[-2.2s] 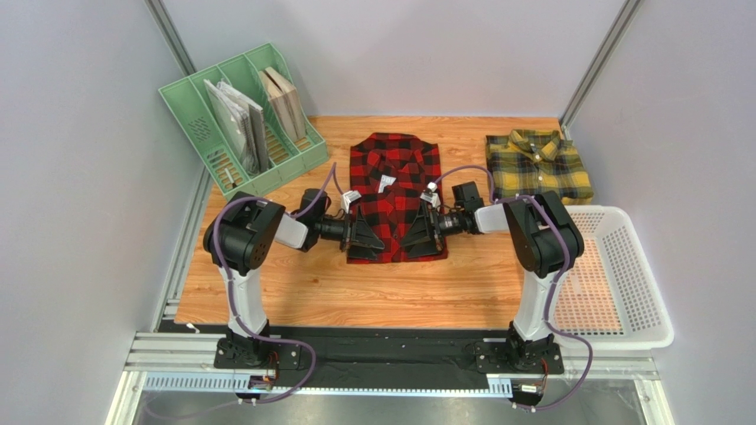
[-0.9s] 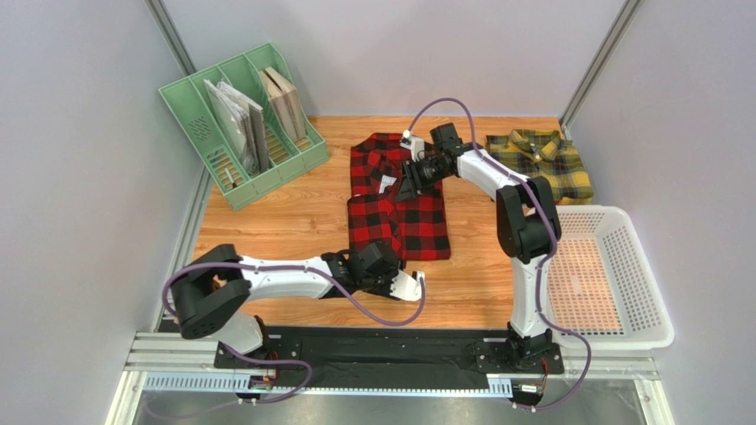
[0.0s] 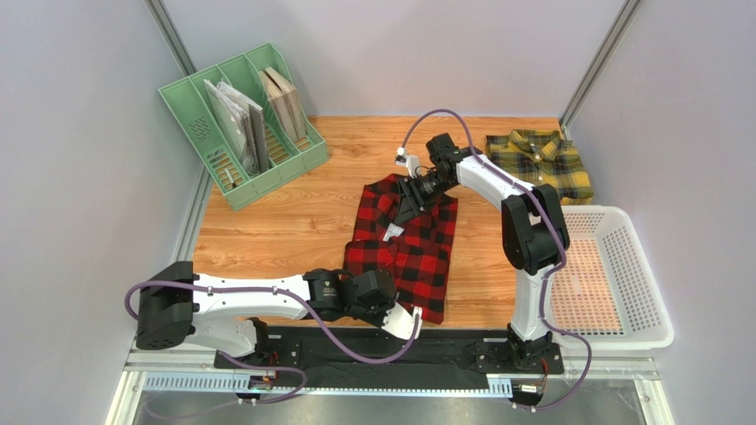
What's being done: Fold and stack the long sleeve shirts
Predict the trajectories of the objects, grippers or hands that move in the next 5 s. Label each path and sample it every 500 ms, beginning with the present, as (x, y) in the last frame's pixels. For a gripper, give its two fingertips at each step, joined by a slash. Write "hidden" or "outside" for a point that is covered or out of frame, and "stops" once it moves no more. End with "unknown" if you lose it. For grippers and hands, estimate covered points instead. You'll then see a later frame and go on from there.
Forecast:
red and black plaid shirt: (402, 250) (393, 261) (391, 265) (388, 266) (383, 269) (389, 268) (395, 267) (392, 270) (391, 267) (382, 282) (384, 277)
robot's left gripper: (383, 303)/(383, 303) (365, 316)/(365, 316) (363, 320)/(363, 320) (362, 315)/(362, 315) (373, 270)/(373, 270) (394, 257)/(394, 257) (394, 266)/(394, 266) (386, 275)/(386, 275) stops
robot's right gripper: (396, 224)/(402, 222) (392, 260)/(396, 259) (388, 256)/(391, 255) (379, 272)/(380, 271) (376, 301)/(377, 300) (378, 302)/(379, 301) (383, 289)/(386, 286) (385, 252)/(388, 249) (403, 222)/(406, 220) (393, 250)/(395, 249) (396, 240)/(399, 238)

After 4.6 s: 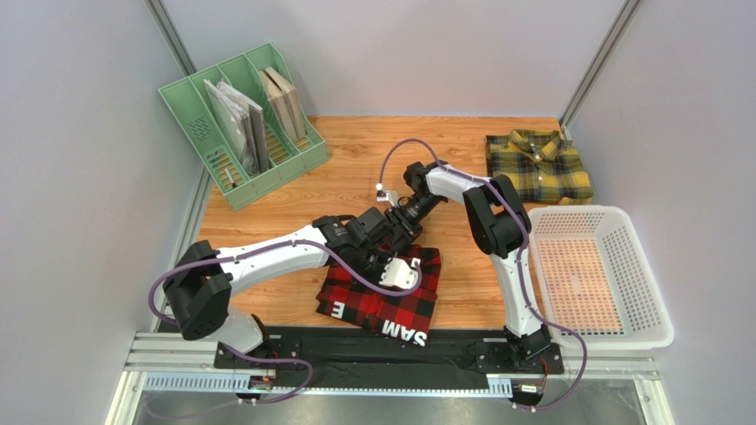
red and black plaid shirt: (380, 287) (385, 274) (389, 260) (390, 254) (391, 249) (391, 248) (391, 247) (389, 244) stops
robot's left gripper: (380, 282)/(380, 282) (385, 267)/(385, 267) (392, 242)/(392, 242) (397, 225)/(397, 225) (393, 204)/(391, 216) (369, 198)/(370, 214) (364, 212)/(365, 217) (357, 209)/(357, 209) (358, 211)/(359, 212) (365, 188)/(373, 199) (428, 238)/(438, 250)
robot's right gripper: (392, 255)/(395, 254) (398, 239)/(401, 237) (398, 242)/(401, 241) (398, 236)/(402, 235) (413, 211)/(424, 206) (441, 218)/(454, 215) (437, 229)/(446, 225) (440, 212)/(440, 212) (439, 213)/(446, 212) (453, 232)/(456, 234) (442, 238)/(446, 241)

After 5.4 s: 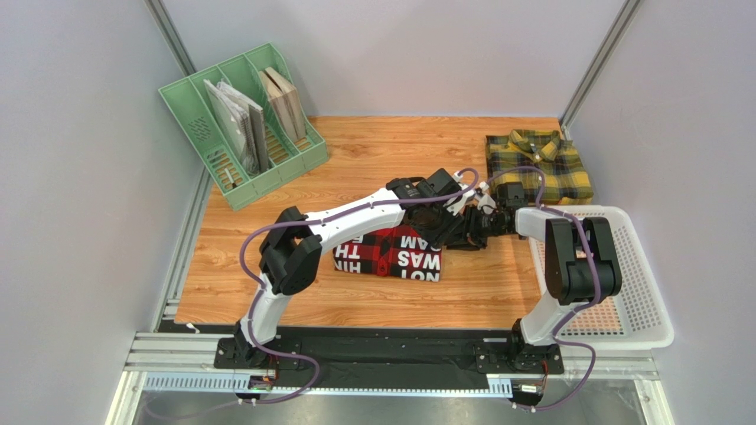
robot's left gripper: (430, 236)/(442, 247) (434, 243)/(443, 251) (433, 246)/(433, 246) (434, 244)/(434, 244) (430, 246)/(430, 246) (358, 216)/(373, 224) (328, 240)/(337, 241) (341, 242)/(344, 242) (342, 243)/(342, 243) (339, 242)/(339, 242) (341, 241)/(346, 241)
robot's right gripper: (442, 243)/(445, 246) (442, 242)/(445, 246) (438, 244)/(442, 247) (432, 248)/(436, 252) (428, 253)/(429, 254) (430, 254)/(430, 254) (432, 257)/(432, 257) (433, 255)/(433, 255) (435, 254)/(435, 254) (440, 257)/(440, 257) (445, 259)/(445, 259)

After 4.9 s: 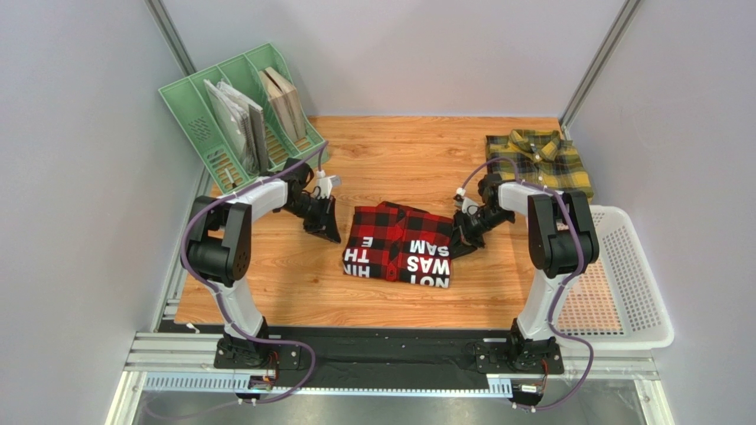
robot's left gripper: (340, 241)/(340, 241) (349, 251)/(356, 251) (350, 249)/(350, 249) (344, 243)/(344, 243) (341, 245)/(349, 246) (362, 247)/(370, 256) (372, 276)/(376, 280) (363, 238)/(369, 241) (365, 233)/(371, 232) (370, 242)/(377, 243) (366, 269)/(374, 266)
robot's right gripper: (445, 258)/(445, 258) (445, 258)/(445, 258) (445, 259)/(445, 259) (446, 259)/(446, 259) (439, 261)/(444, 263) (448, 233)/(459, 232) (439, 229)/(440, 229) (413, 184)/(424, 180) (427, 254)/(430, 255) (422, 233)/(428, 235) (423, 244)/(431, 248)

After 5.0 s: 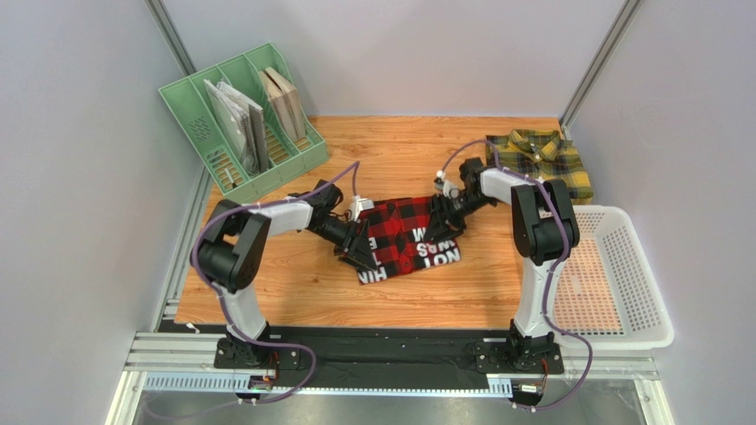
red and black plaid shirt: (405, 240) (407, 229) (411, 254) (413, 268) (413, 268) (414, 268) (412, 264) (375, 213) (359, 187) (372, 217) (374, 224)
robot's left gripper: (368, 270)/(377, 269) (332, 222)/(349, 226) (309, 217)/(329, 217) (347, 250)/(359, 246) (371, 255)/(379, 249) (384, 258)/(390, 253) (394, 257)/(394, 257) (364, 206)/(364, 206) (355, 167)/(355, 167) (380, 248)/(378, 274) (345, 266)/(346, 278)
robot's right gripper: (424, 240)/(432, 243) (393, 209)/(413, 190) (395, 250)/(403, 226) (404, 262)/(408, 236) (415, 266)/(427, 246) (413, 265)/(428, 248) (412, 262)/(428, 247) (448, 232)/(471, 223) (456, 237)/(480, 231) (458, 233)/(480, 224) (400, 196)/(408, 189)

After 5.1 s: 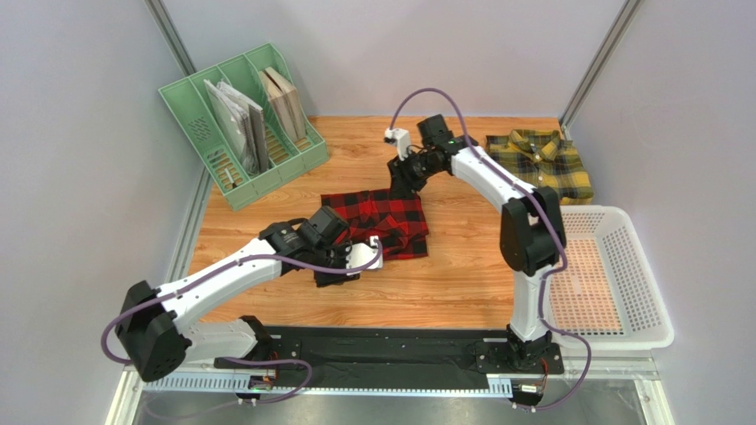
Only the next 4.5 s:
red and black plaid shirt: (374, 224) (382, 228) (399, 243) (405, 246) (413, 252) (418, 264) (409, 266) stops
robot's left gripper: (342, 275)/(342, 284) (339, 263)/(341, 268) (339, 195)/(350, 202) (358, 260)/(362, 262) (363, 235)/(365, 236) (360, 250)/(366, 252) (354, 230)/(356, 231) (345, 231)/(355, 234) (347, 247)/(357, 250) (356, 255)/(356, 255)
robot's right gripper: (391, 198)/(398, 192) (402, 227)/(406, 222) (376, 277)/(382, 271) (409, 237)/(416, 231) (425, 264)/(433, 260) (436, 234)/(446, 229) (439, 264)/(448, 261) (447, 237)/(460, 232) (447, 238)/(457, 235) (451, 238)/(451, 238)

